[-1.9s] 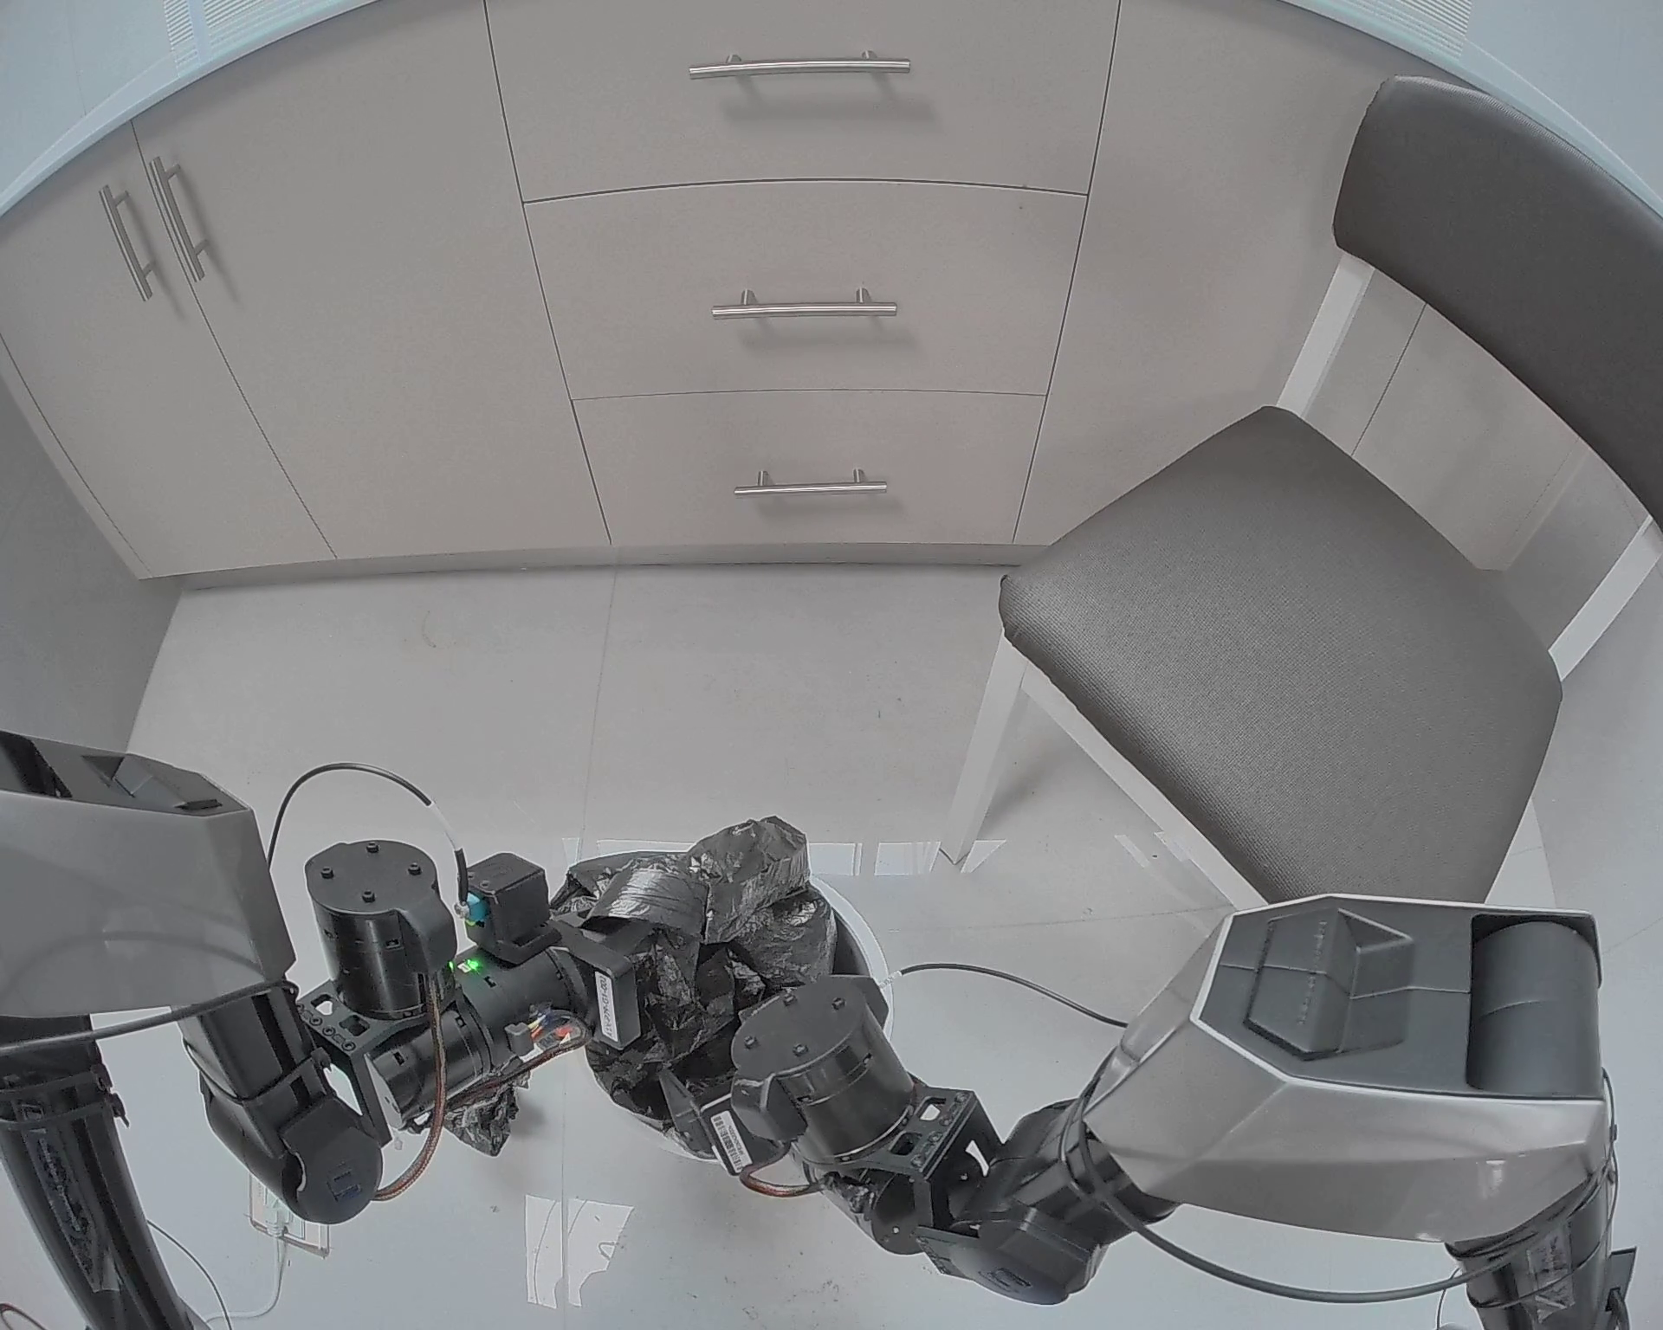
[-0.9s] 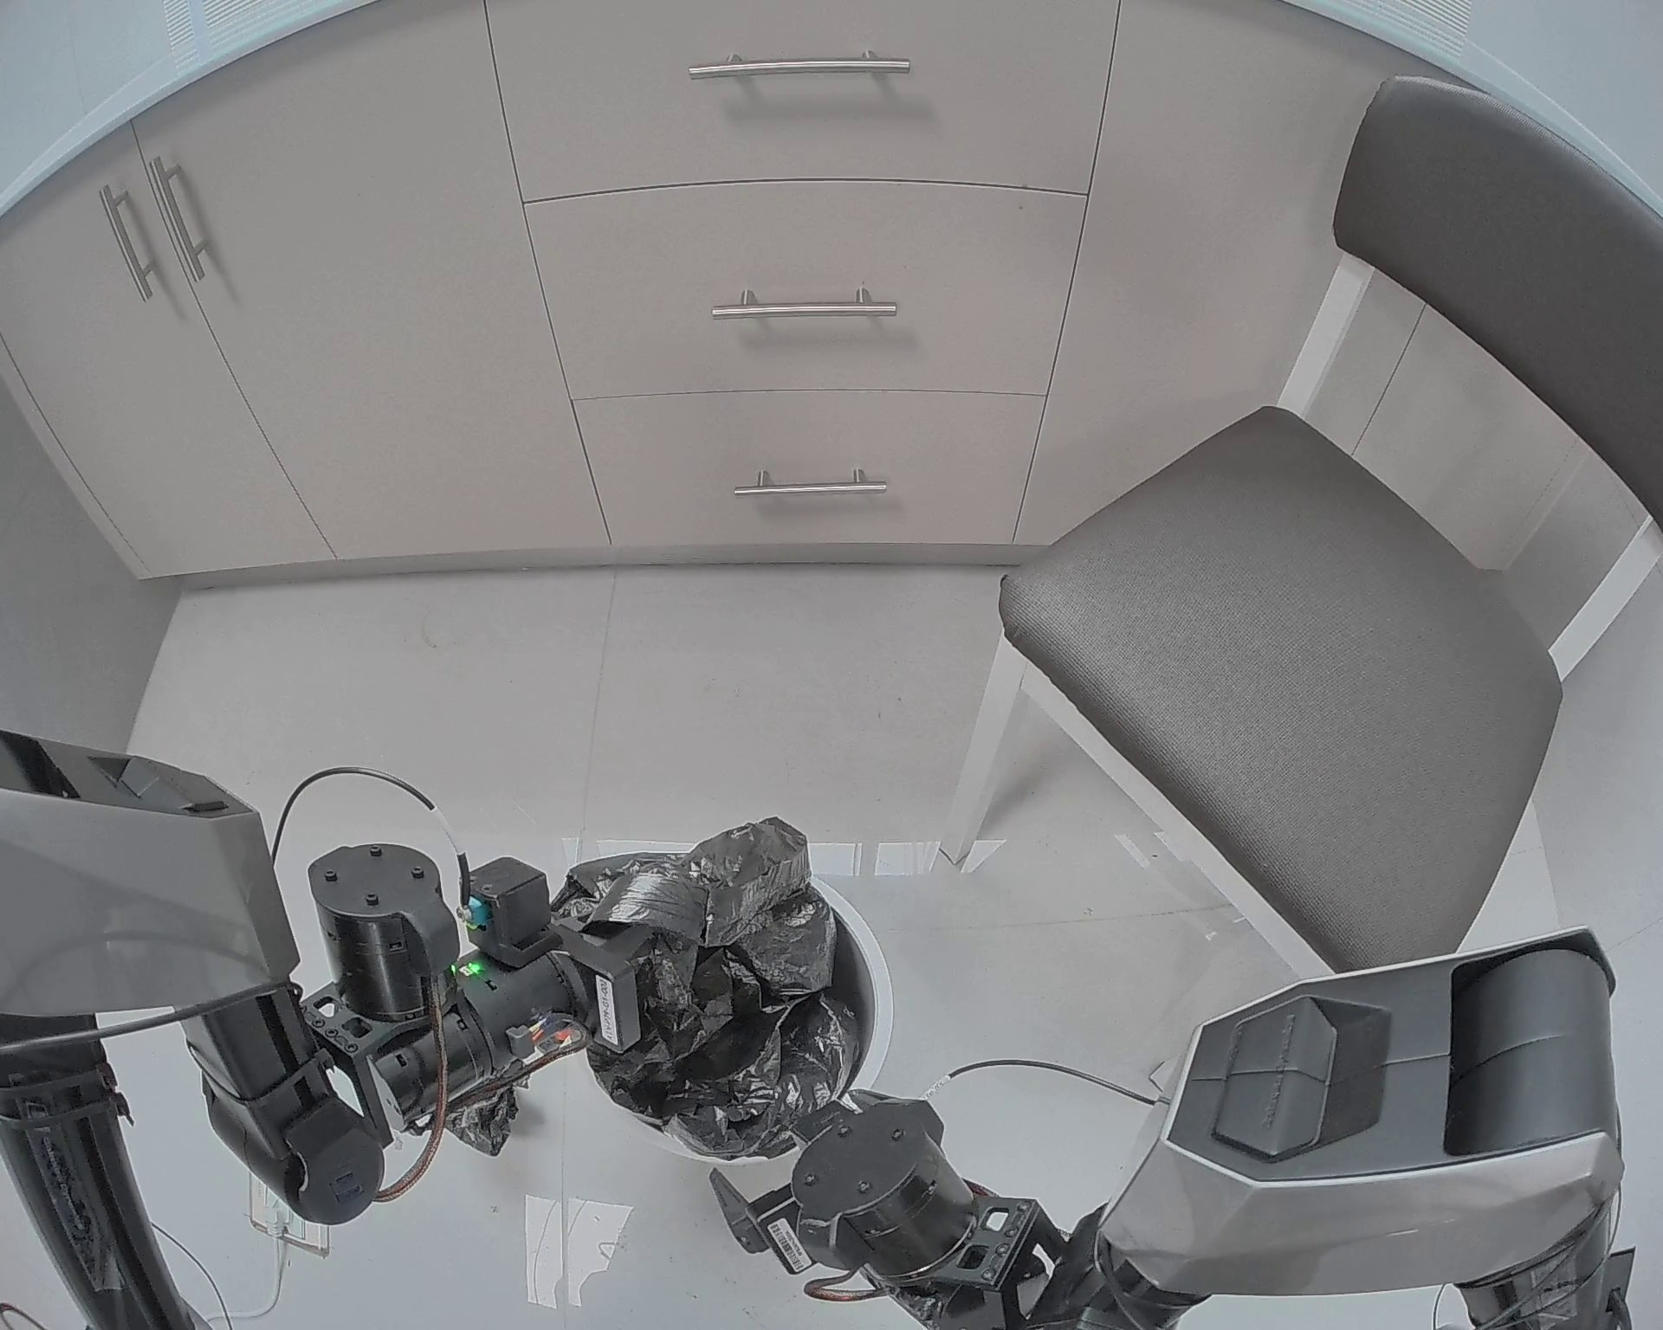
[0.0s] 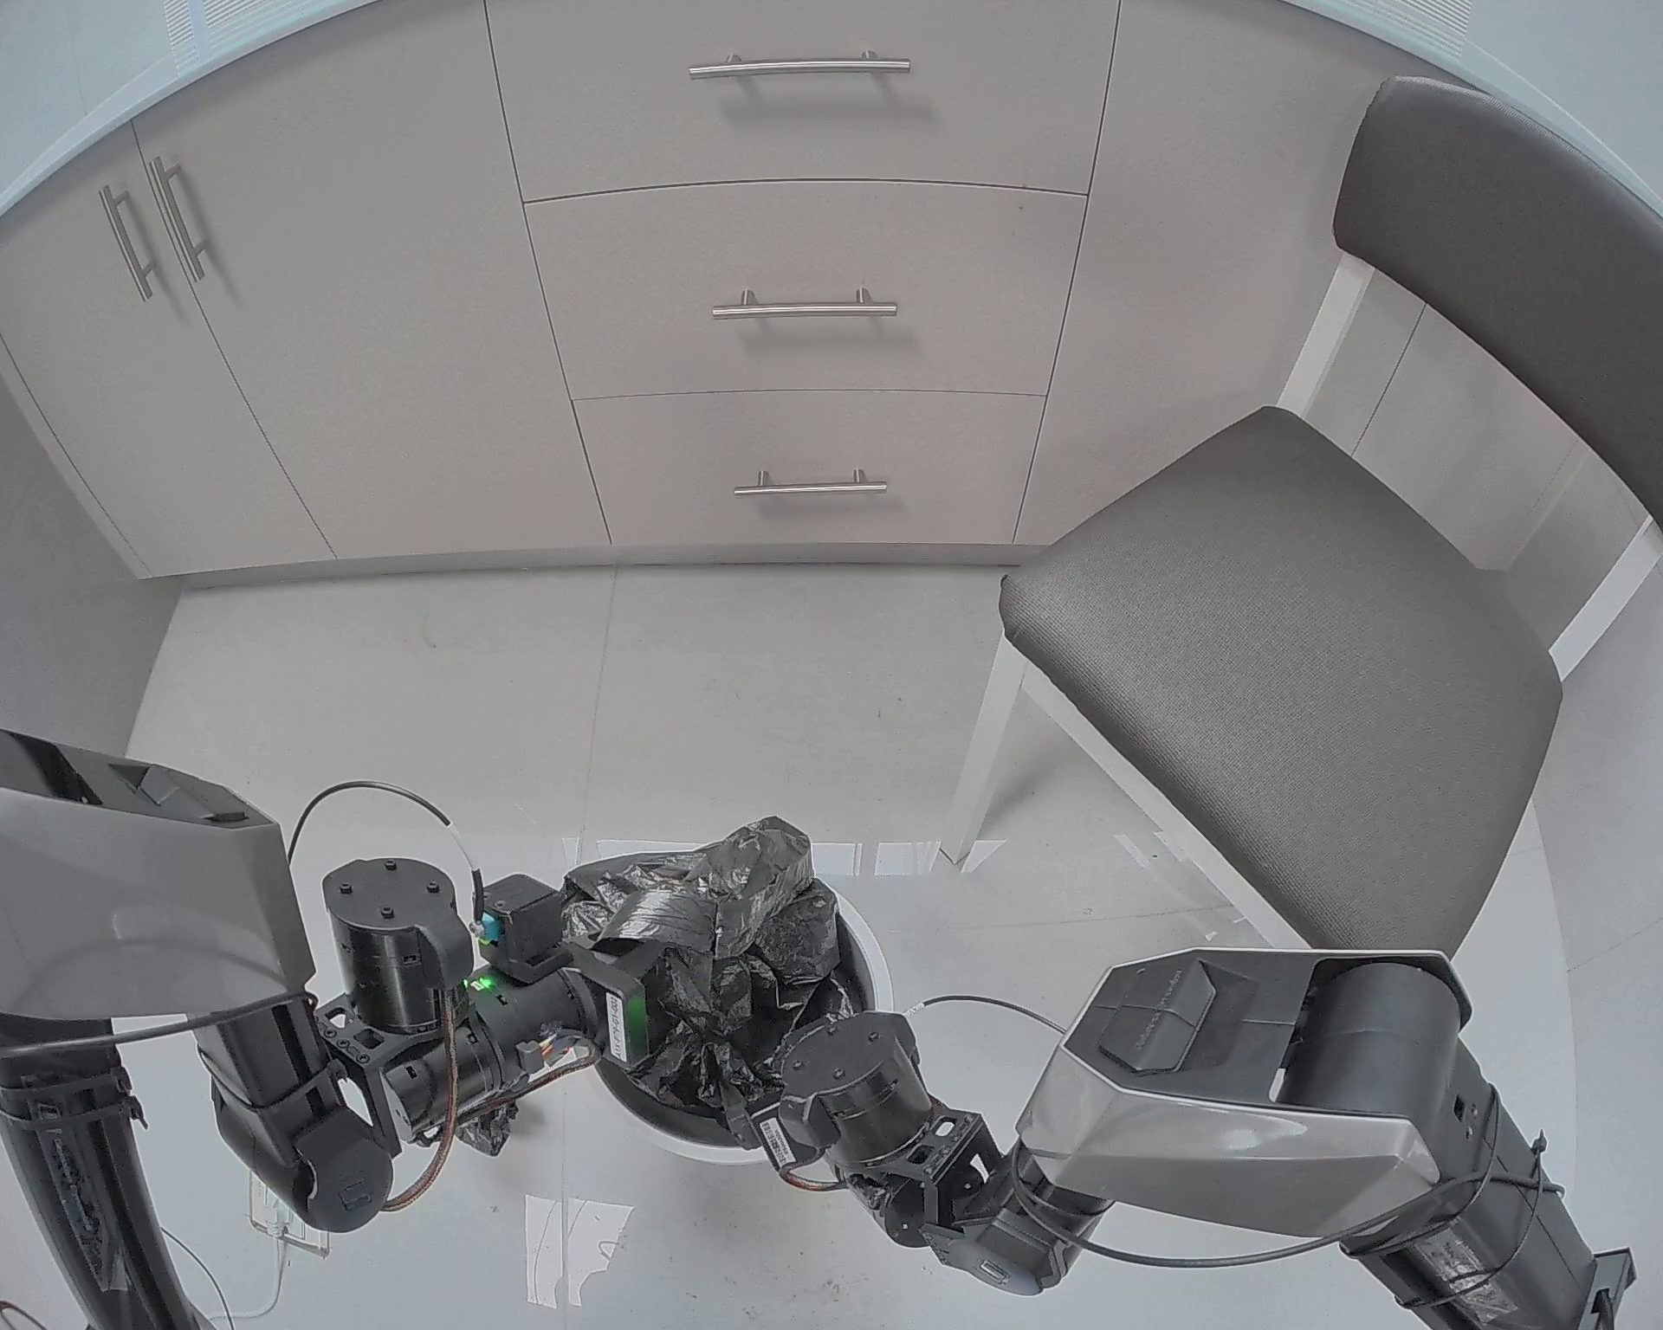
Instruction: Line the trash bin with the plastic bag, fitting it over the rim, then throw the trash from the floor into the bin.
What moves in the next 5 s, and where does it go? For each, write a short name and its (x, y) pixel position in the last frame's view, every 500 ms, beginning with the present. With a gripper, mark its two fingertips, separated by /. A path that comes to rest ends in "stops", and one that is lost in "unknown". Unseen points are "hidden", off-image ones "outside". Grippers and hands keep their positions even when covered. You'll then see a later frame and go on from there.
black plastic bag: (709, 974) (709, 974) (703, 981) (700, 983) (699, 985) (699, 989) (701, 998) (704, 1004) (708, 1007) stops
robot's left gripper: (660, 925)/(666, 927) (676, 960)/(682, 962) (715, 1036)/(721, 1040) (749, 1100)/(754, 1103) (782, 1124)/(787, 1128) (799, 1150)/(804, 1153) (811, 1175)/(816, 1178) (804, 1183)/(809, 1187) (798, 1185)/(803, 1188) (788, 1172)/(793, 1176) (775, 1170)/(781, 1173)
robot's right gripper: (728, 1067)/(848, 1011) (739, 1046)/(861, 997) (840, 1067)/(971, 1010) (874, 939)/(1017, 900) (810, 987)/(950, 936) (783, 1042)/(918, 985) (786, 1022)/(916, 967) (835, 974)/(963, 929) (870, 947)/(1000, 909) (885, 935)/(1016, 900) (897, 923)/(1028, 890)

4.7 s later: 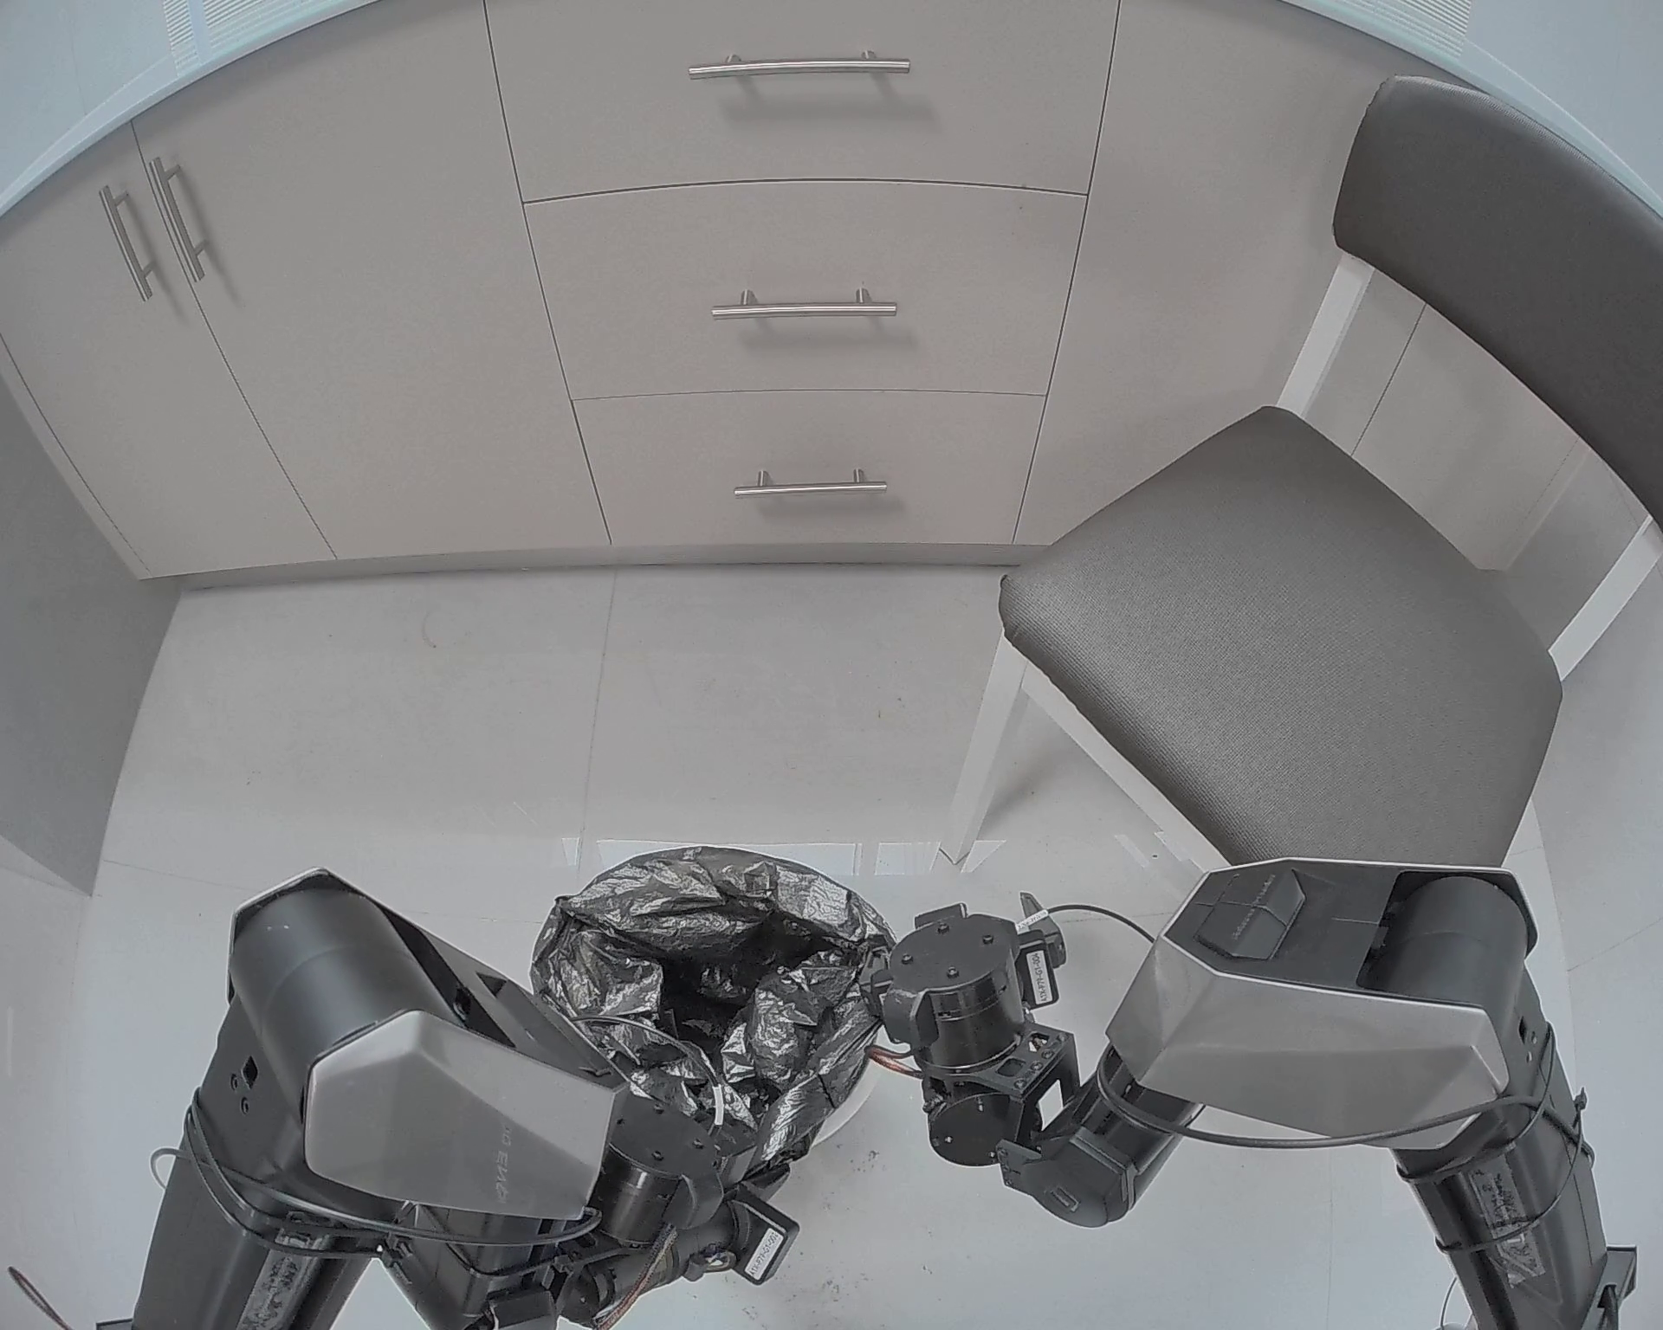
robot's left gripper: (778, 1167)/(783, 1170) (783, 1174)/(789, 1178) (725, 1155)/(836, 1235) (708, 1084)/(835, 1157) (605, 1004)/(734, 1049) (566, 1009)/(691, 1052) (553, 1031)/(678, 1076) (529, 1086)/(651, 1139) (524, 1135)/(645, 1195) (524, 1151)/(646, 1210) (526, 1135)/(655, 1186)
robot's right gripper: (888, 925)/(1020, 891) (898, 925)/(1029, 891) (898, 925)/(1029, 891) (902, 925)/(1033, 892) (903, 923)/(1035, 892) (903, 926)/(1034, 893) (904, 925)/(1036, 893) (905, 927)/(1036, 895) (906, 936)/(1036, 904) (916, 965)/(1044, 928) (912, 969)/(1041, 928)

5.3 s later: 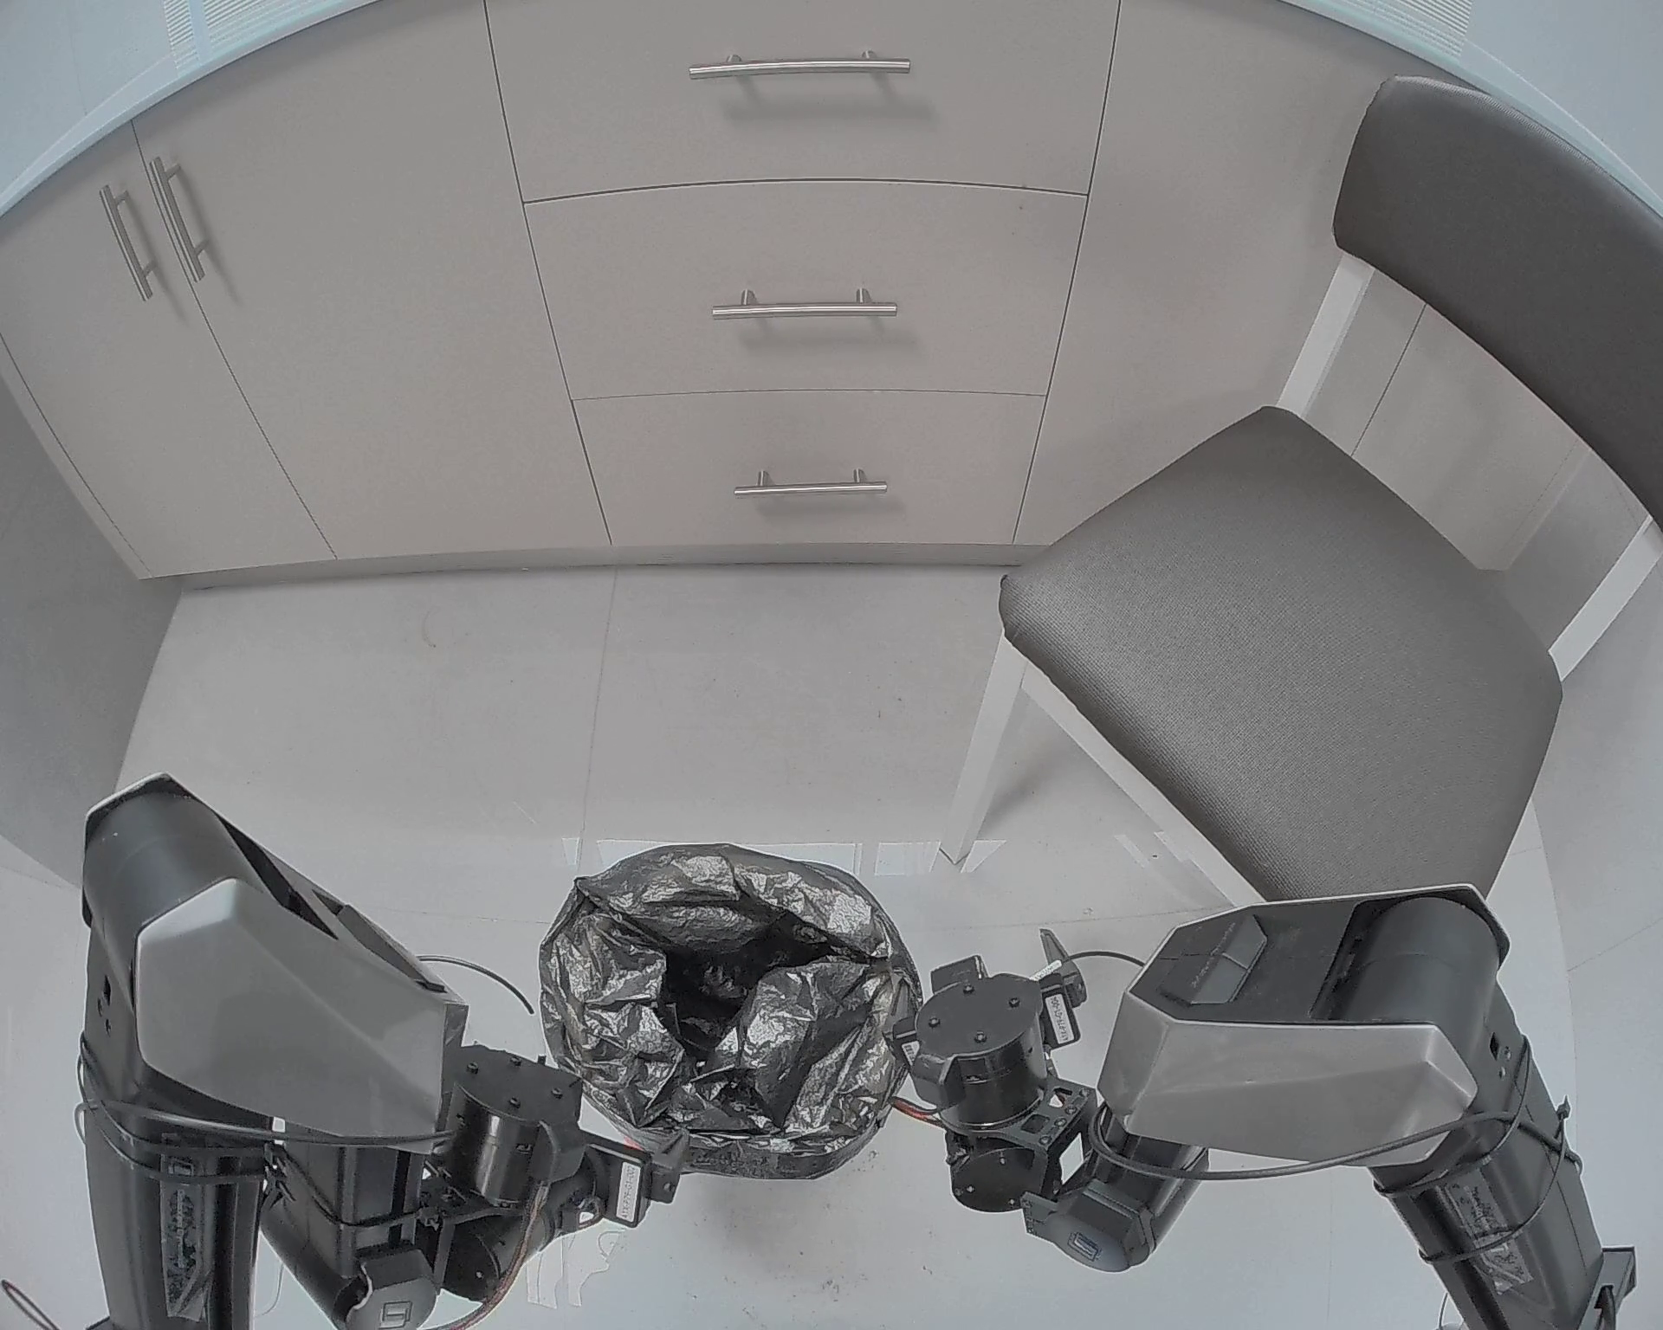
robot's left gripper: (548, 1094)/(679, 1139) (572, 1036)/(698, 1073) (566, 1059)/(690, 1098) (584, 1082)/(709, 1128) (580, 1068)/(710, 1115) (508, 1024)/(642, 1062) (479, 1032)/(616, 1075) stops
robot's right gripper: (912, 968)/(1041, 928) (913, 968)/(1041, 928) (912, 963)/(1041, 924) (915, 961)/(1045, 922) (900, 960)/(1034, 922) (745, 1025)/(885, 963) (700, 1028)/(840, 968) (683, 1067)/(817, 1006) (695, 1078)/(824, 1016) (704, 1080)/(830, 1021) (726, 985)/(858, 938)

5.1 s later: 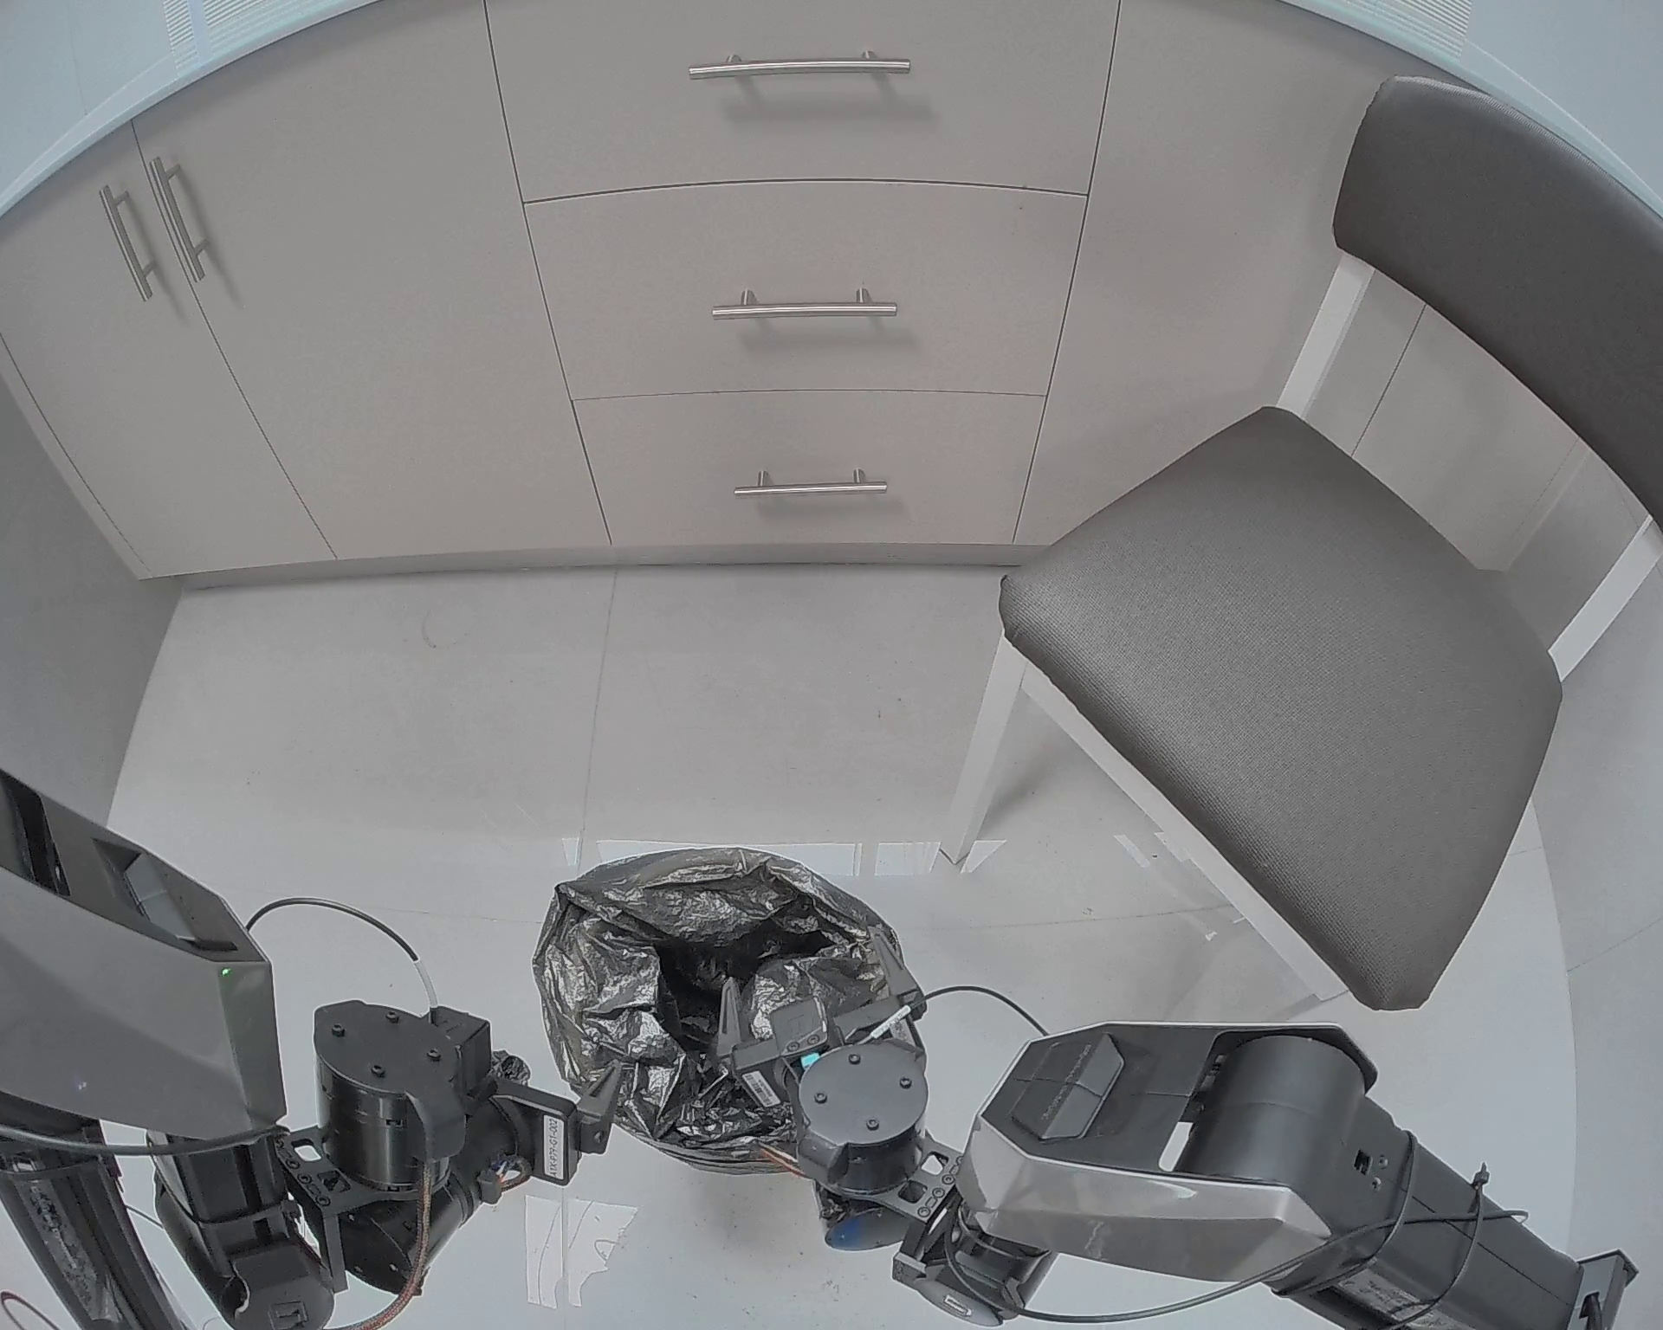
robot's left gripper: (468, 1025)/(611, 1070) (468, 1025)/(611, 1070) (468, 1026)/(612, 1071) (465, 1021)/(609, 1065) (382, 895)/(515, 904) (309, 739)/(420, 720) (240, 754)/(330, 729) (286, 1069)/(371, 1051) (356, 1031)/(405, 956) (376, 1058)/(424, 986) (400, 1094)/(450, 1028)
robot's right gripper: (735, 972)/(868, 926) (808, 917)/(938, 880) (831, 951)/(954, 912) (816, 961)/(942, 917) (760, 873)/(912, 828) (787, 805)/(947, 768) (811, 781)/(969, 748) (820, 783)/(975, 751) (818, 792)/(972, 760) stops

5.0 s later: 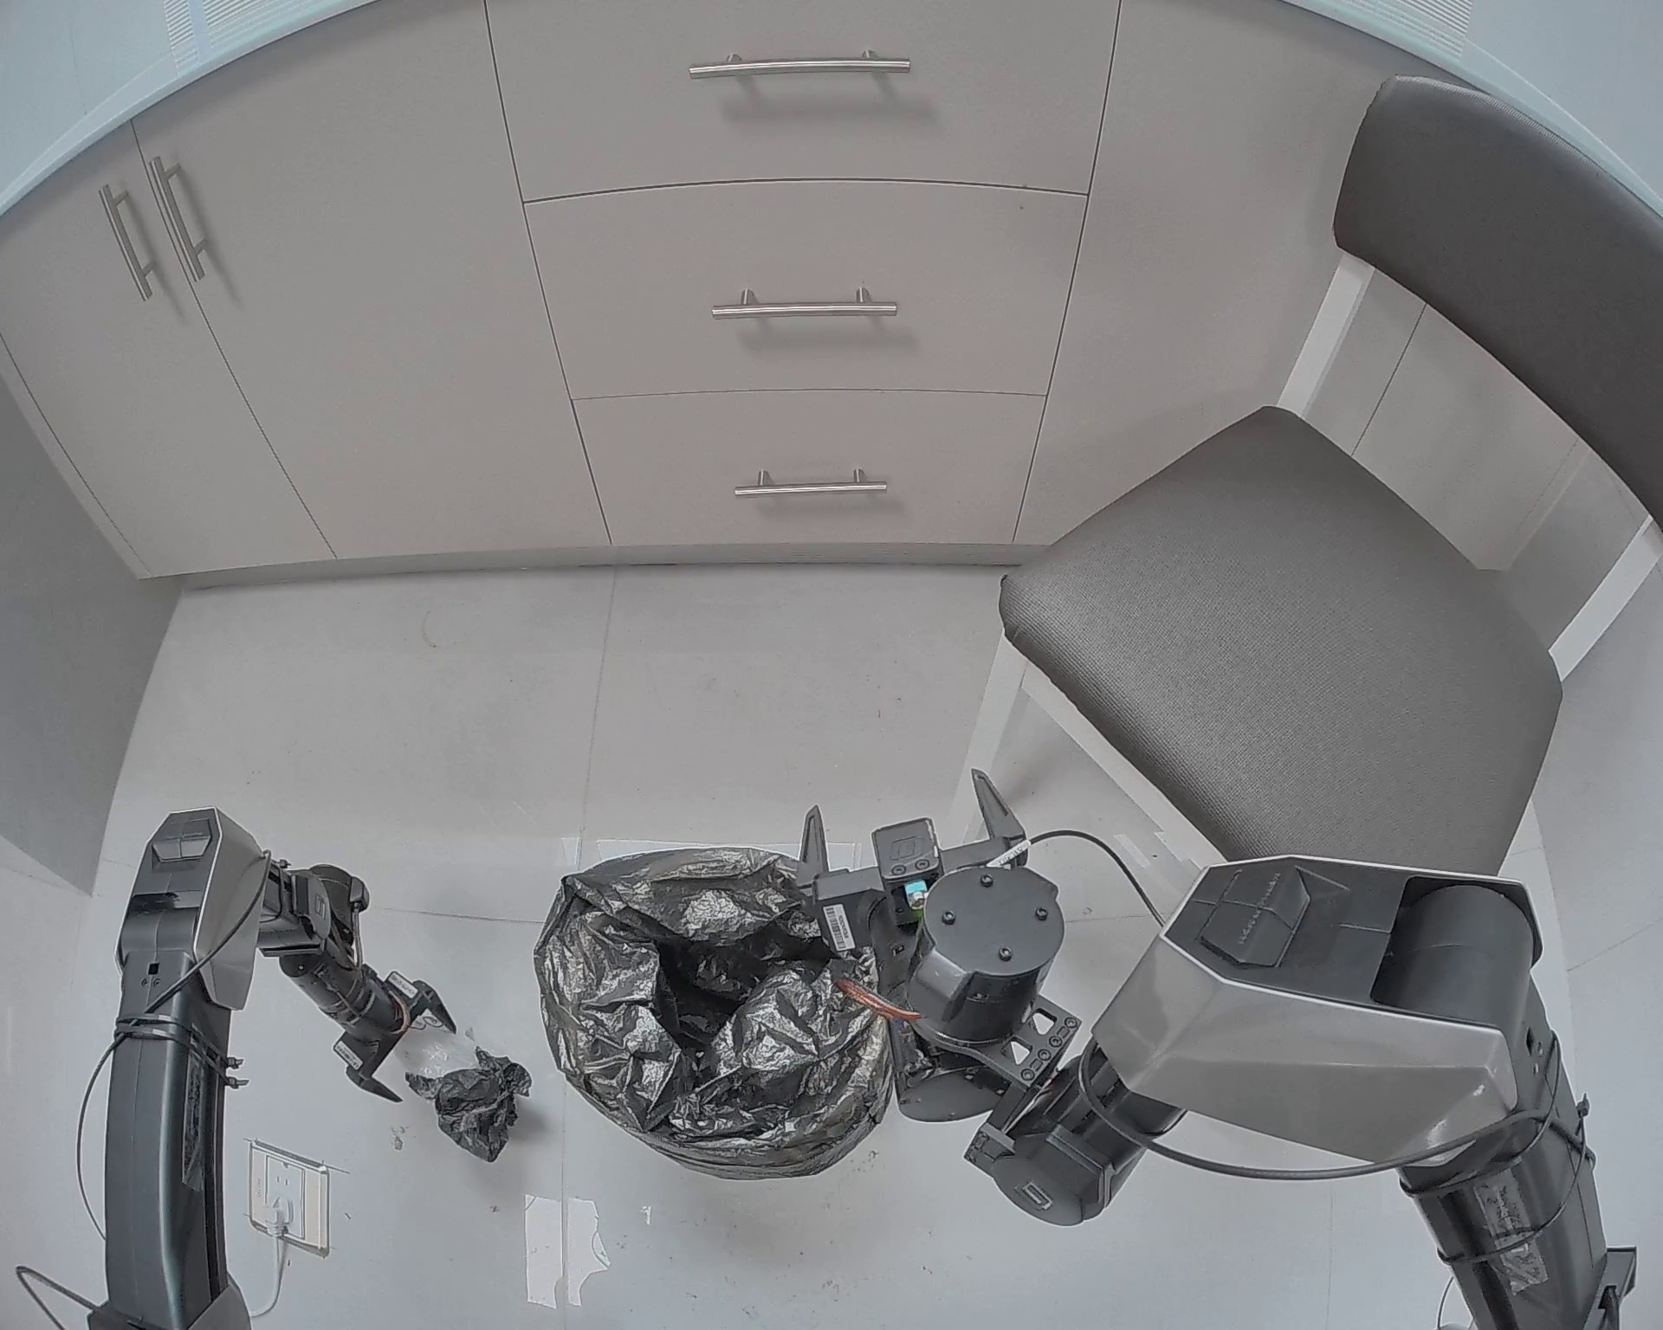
crumpled black and white trash: (468, 1091) (470, 1107) (438, 1061) (425, 946) (519, 949) (571, 971) (605, 989) (639, 1008) (646, 1008) (659, 1009) (680, 1011)
robot's left gripper: (400, 1094)/(450, 1028) (422, 1079)/(439, 1057) (412, 1031)/(416, 1027) (384, 879)/(389, 873) (516, 845)/(525, 839) (625, 910)/(636, 908) (649, 926)/(659, 926) (666, 927)/(675, 927) (680, 913)/(689, 913) (644, 909)/(743, 911) (625, 912)/(761, 915)
robot's right gripper: (821, 800)/(972, 767) (820, 803)/(970, 770) (821, 802)/(971, 770) (824, 787)/(976, 756) (840, 735)/(999, 710) (927, 607)/(1091, 603) (950, 573)/(1115, 574) stops

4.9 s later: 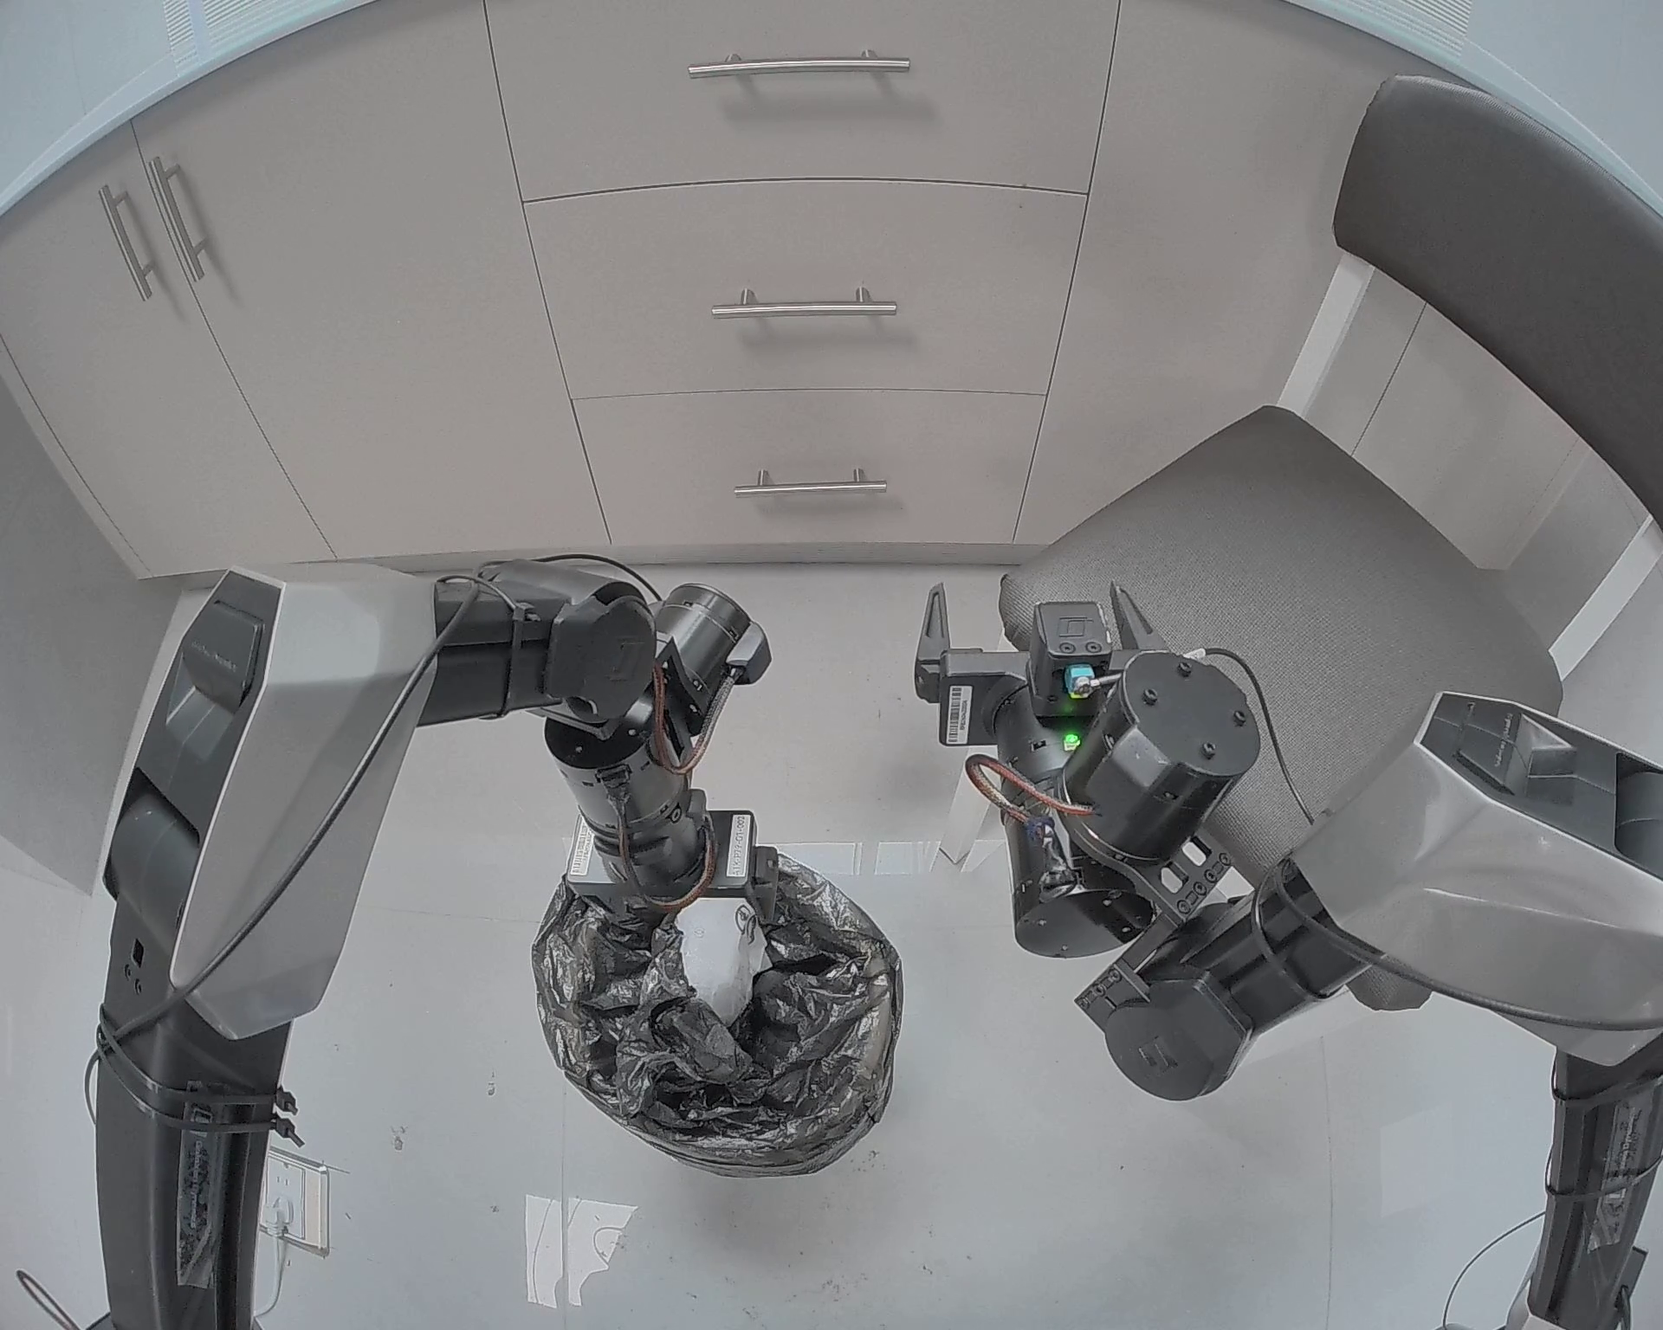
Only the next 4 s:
crumpled black and white trash: (678, 1011) (687, 1011) (693, 1014) (703, 1020) (710, 1030) (711, 1039) (712, 1047) (714, 1033) (715, 1029)
robot's left gripper: (627, 910)/(763, 912) (689, 930)/(702, 931) (696, 946)/(702, 946) (714, 941)/(719, 940) (718, 977)/(724, 977) (710, 1010)/(715, 1010) (705, 1010)/(710, 1010) (638, 957)/(644, 958) (352, 869)/(359, 872)
robot's right gripper: (947, 579)/(1113, 580) (949, 577)/(1114, 578) (947, 578)/(1113, 579) (953, 571)/(1118, 573) (957, 571)/(1120, 573) (957, 570)/(1121, 573) (959, 567)/(1123, 570) (966, 576)/(1131, 577) (1104, 534)/(1270, 535)

